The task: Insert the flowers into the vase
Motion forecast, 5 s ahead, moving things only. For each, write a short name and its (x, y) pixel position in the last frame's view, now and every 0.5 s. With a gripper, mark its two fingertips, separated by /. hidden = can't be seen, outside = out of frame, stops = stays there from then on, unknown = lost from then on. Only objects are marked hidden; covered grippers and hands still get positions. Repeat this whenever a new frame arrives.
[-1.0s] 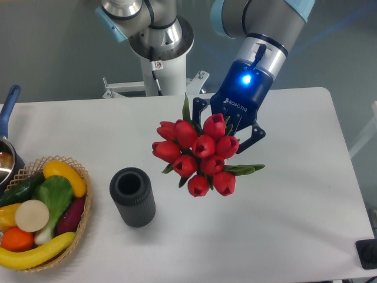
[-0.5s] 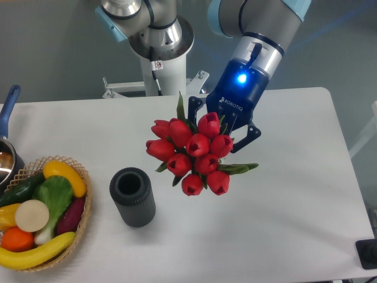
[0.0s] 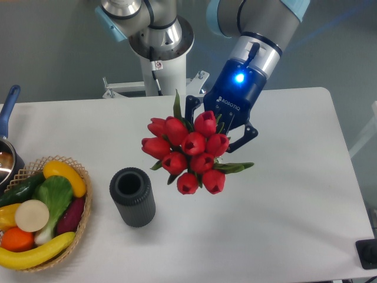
red tulip bouquet: (190, 152) (151, 142) (110, 128) (101, 127) (100, 130) (103, 137) (111, 151) (120, 165) (124, 174) (123, 177) (123, 178)
gripper: (206, 168)/(190, 160) (171, 169)/(156, 159) (122, 155)/(111, 141) (90, 149)/(82, 135) (100, 158)/(91, 144) (110, 167)/(101, 153) (119, 174)/(111, 161) (127, 186)/(118, 173) (129, 191)/(120, 179) (129, 193)/(120, 181) (129, 194)/(120, 181)

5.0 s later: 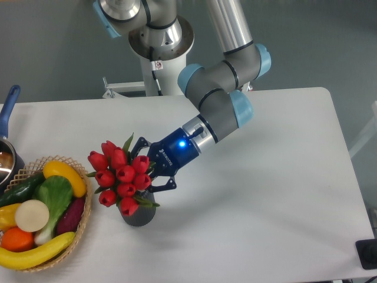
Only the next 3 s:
gripper: (129, 194)/(120, 181) (133, 194)/(118, 173) (140, 197)/(118, 165) (155, 193)/(132, 165) (194, 157)/(167, 140) (231, 124)/(198, 111) (250, 94)/(227, 76)

